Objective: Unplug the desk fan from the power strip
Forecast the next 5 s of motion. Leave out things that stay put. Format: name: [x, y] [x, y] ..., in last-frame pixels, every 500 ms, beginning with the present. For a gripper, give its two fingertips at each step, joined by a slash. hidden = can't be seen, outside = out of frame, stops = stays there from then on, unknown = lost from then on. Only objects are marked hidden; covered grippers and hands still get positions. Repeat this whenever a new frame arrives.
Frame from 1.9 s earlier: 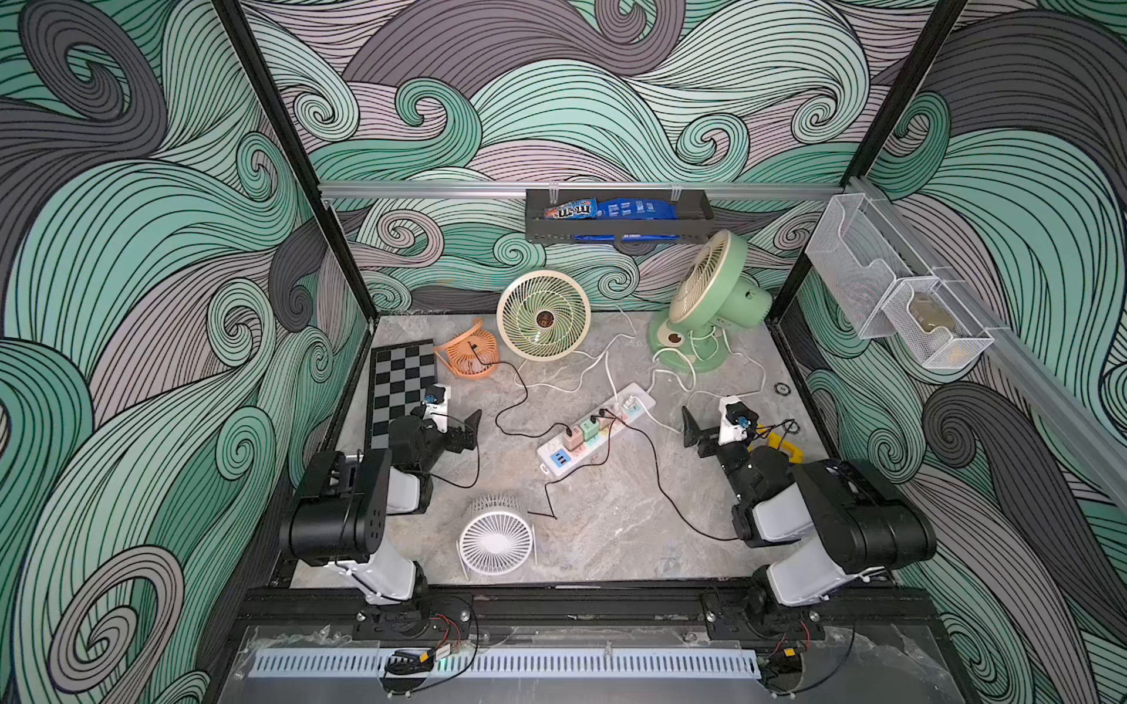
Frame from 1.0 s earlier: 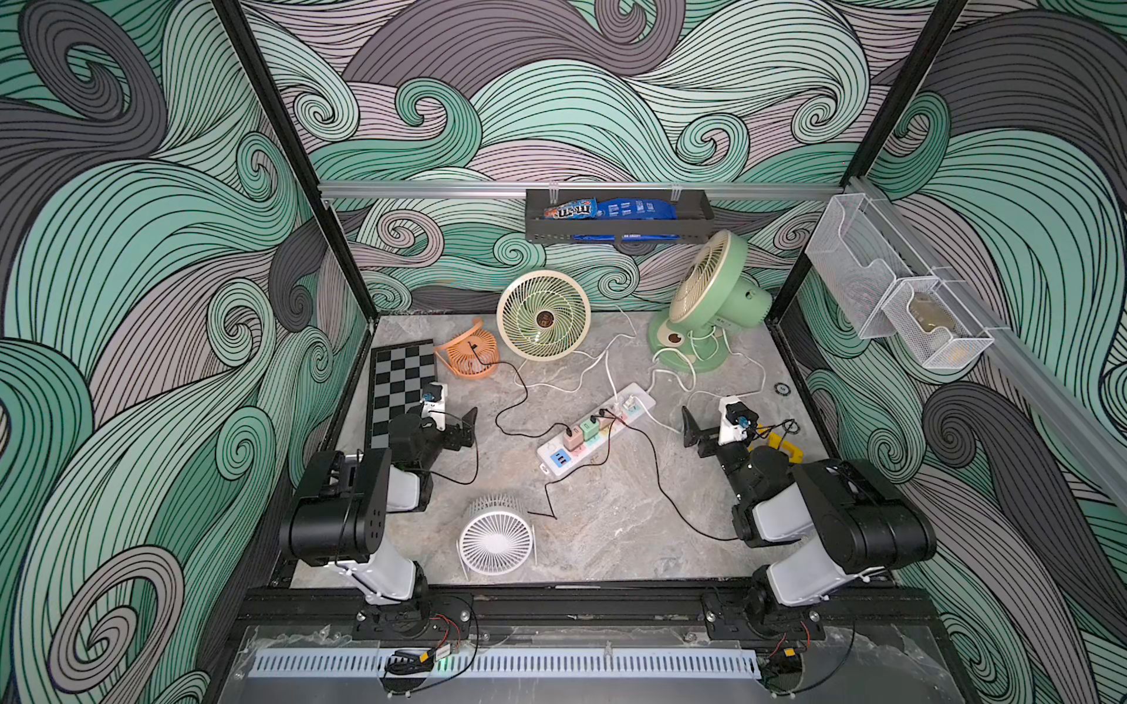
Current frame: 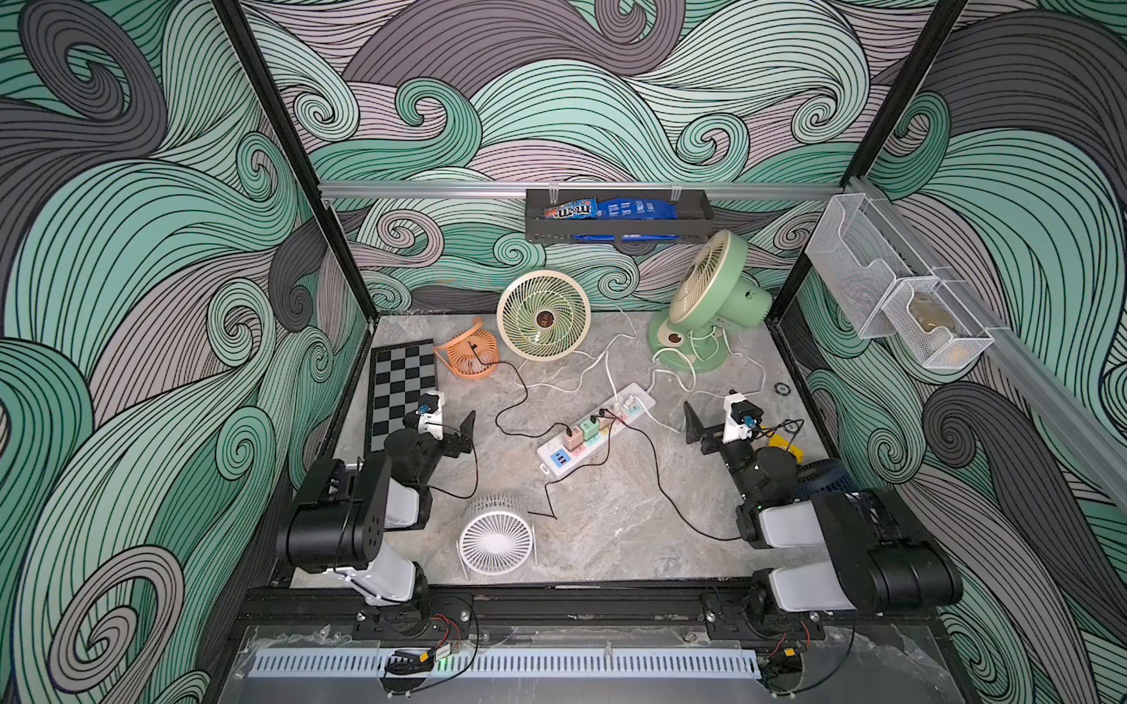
left gripper: [474, 410]/[419, 410] [481, 384]/[434, 381] [491, 375]/[453, 368] [524, 408]/[494, 409] [547, 436]/[525, 443] [565, 438]/[549, 447] [579, 435]/[566, 446] stops
right gripper: [685, 401]/[734, 391] [662, 378]/[705, 372] [632, 382]/[663, 377] [608, 420]/[626, 414] [593, 446]/[606, 438] [587, 457]/[597, 449] [582, 460]/[591, 453] [580, 453]/[586, 448] stops

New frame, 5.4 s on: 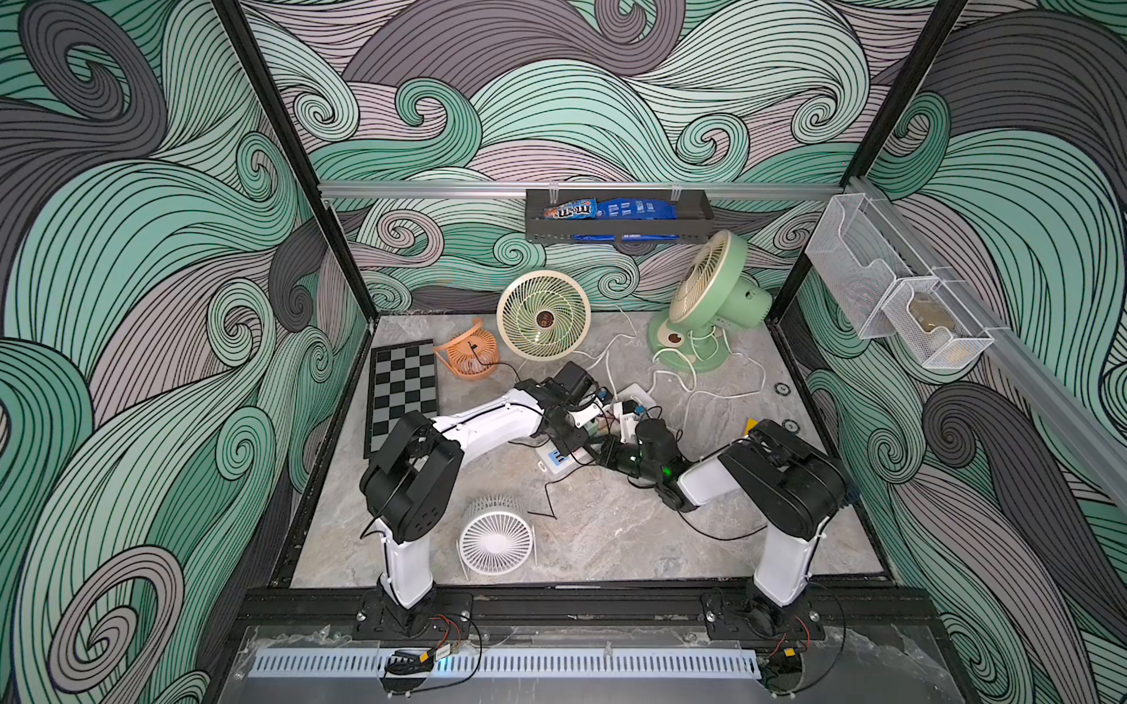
left gripper: [581, 444]/[565, 452] [579, 444]/[564, 452] [578, 444]/[563, 452] [575, 444]/[561, 452] [572, 442]/[558, 451] [570, 442]/[557, 451] [567, 439]/[553, 448] [568, 441]/[554, 450] [567, 440]/[553, 449] [558, 435]/[544, 444] [505, 398]/[491, 407]
right gripper: [585, 447]/[590, 442] [584, 446]/[589, 441] [583, 445]/[588, 440] [580, 444]/[586, 439] [578, 442]/[584, 437] [578, 442]/[583, 436] [576, 442]/[582, 436] [576, 442]/[581, 436] [576, 442]/[581, 436] [576, 442]/[581, 436] [578, 415]/[585, 410]

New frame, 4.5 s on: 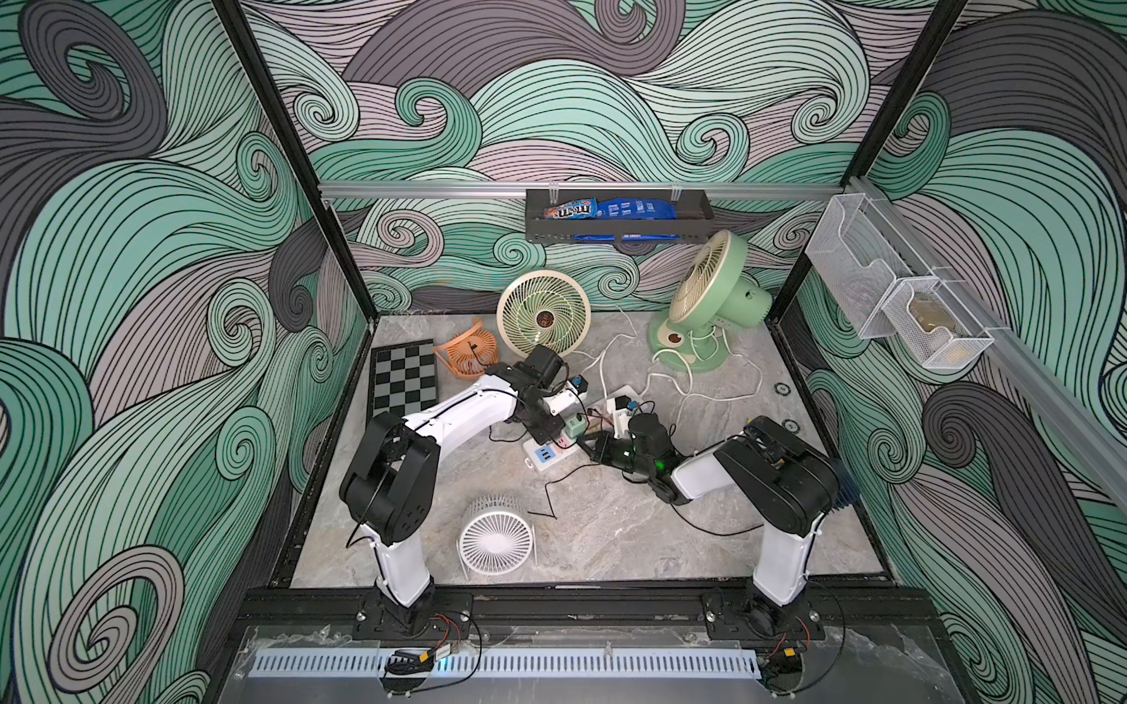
left gripper: [558, 435]/[544, 444] [505, 398]/[491, 407] [488, 398]/[475, 407] [505, 393]/[492, 402] [523, 387]/[508, 398] [548, 404]/[532, 415] [567, 423]/[552, 434] [575, 429]/[560, 439] stops
right gripper: [576, 442]/[581, 436] [578, 415]/[585, 410] [579, 414]/[586, 408] [587, 419]/[594, 413] [595, 424]/[603, 417] [600, 430]/[607, 424] [593, 437]/[599, 432] [587, 439]/[592, 434] stops

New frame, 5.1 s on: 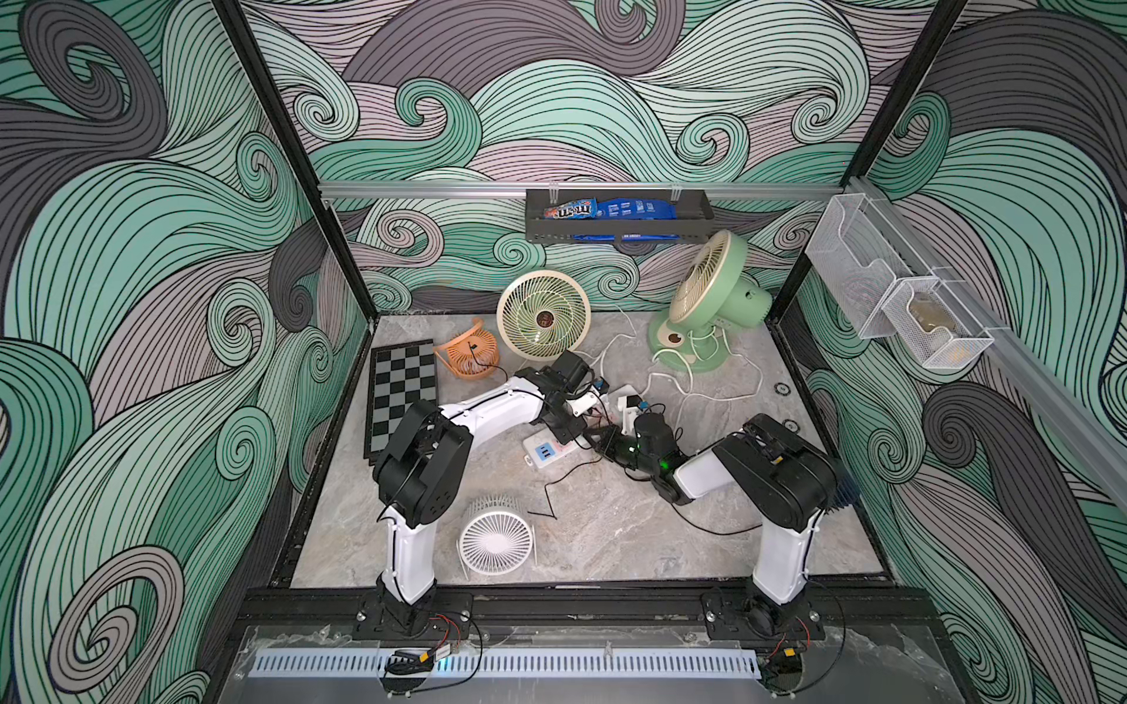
left gripper: [581, 435]/[565, 444] [579, 433]/[563, 441] [575, 431]/[561, 440] [574, 429]/[558, 438] [574, 429]/[558, 438] [572, 429]/[557, 438] [572, 429]/[556, 438] [570, 429]/[555, 438] [570, 429]/[555, 438] [566, 427]/[552, 435] [551, 415]/[537, 423]

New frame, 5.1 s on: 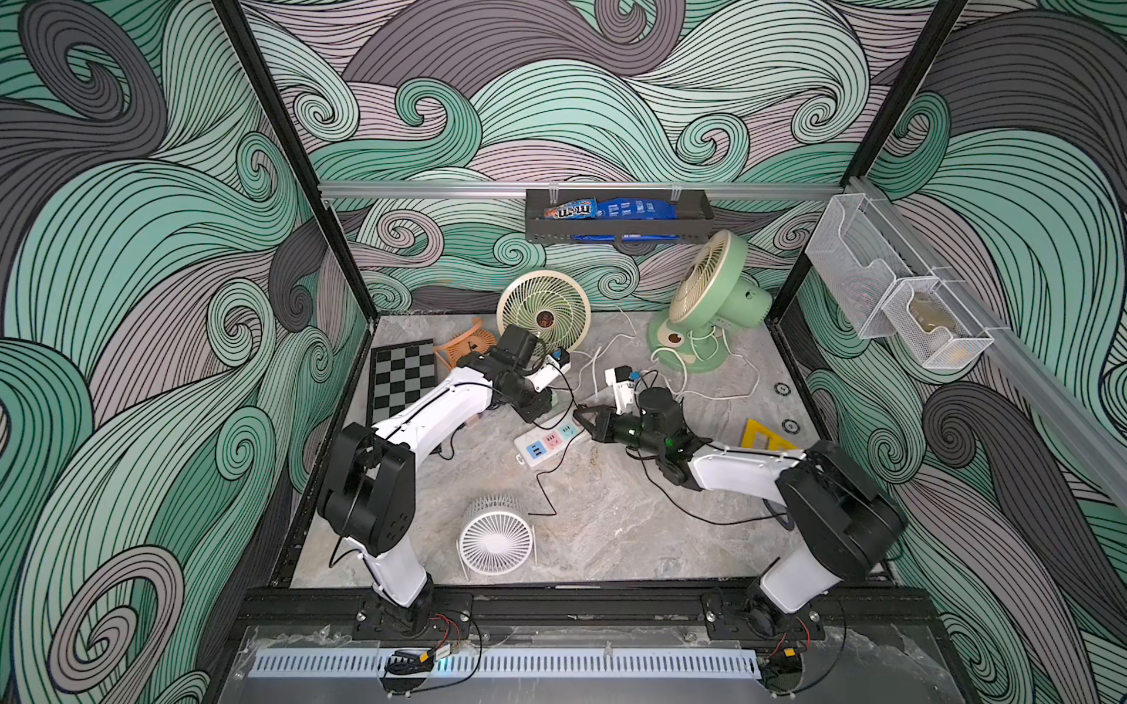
left gripper: [548, 412]/[534, 421] [515, 457]/[500, 466] [482, 502]/[467, 512] [481, 507]/[461, 517] [504, 435]/[484, 444] [543, 426]/[526, 437] [565, 419]/[549, 429] [579, 419]/[563, 429] [586, 417]/[570, 426] stops

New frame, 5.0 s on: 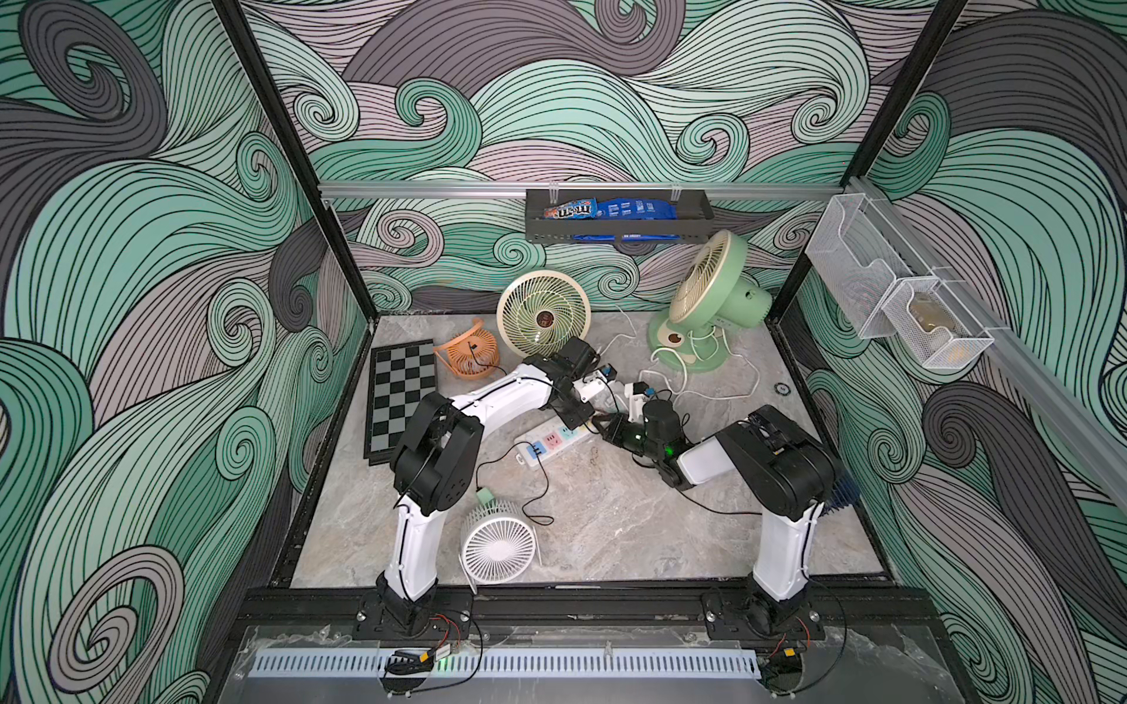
right gripper: [592, 422]/[597, 417] [592, 422]/[597, 417] [590, 421]/[595, 415] [590, 421]/[595, 415] [589, 421]/[594, 415] [588, 421]/[593, 415] [587, 421]/[592, 415] [586, 421]/[592, 415] [588, 422]/[593, 417] [596, 416]/[602, 411] [604, 405]/[611, 400]

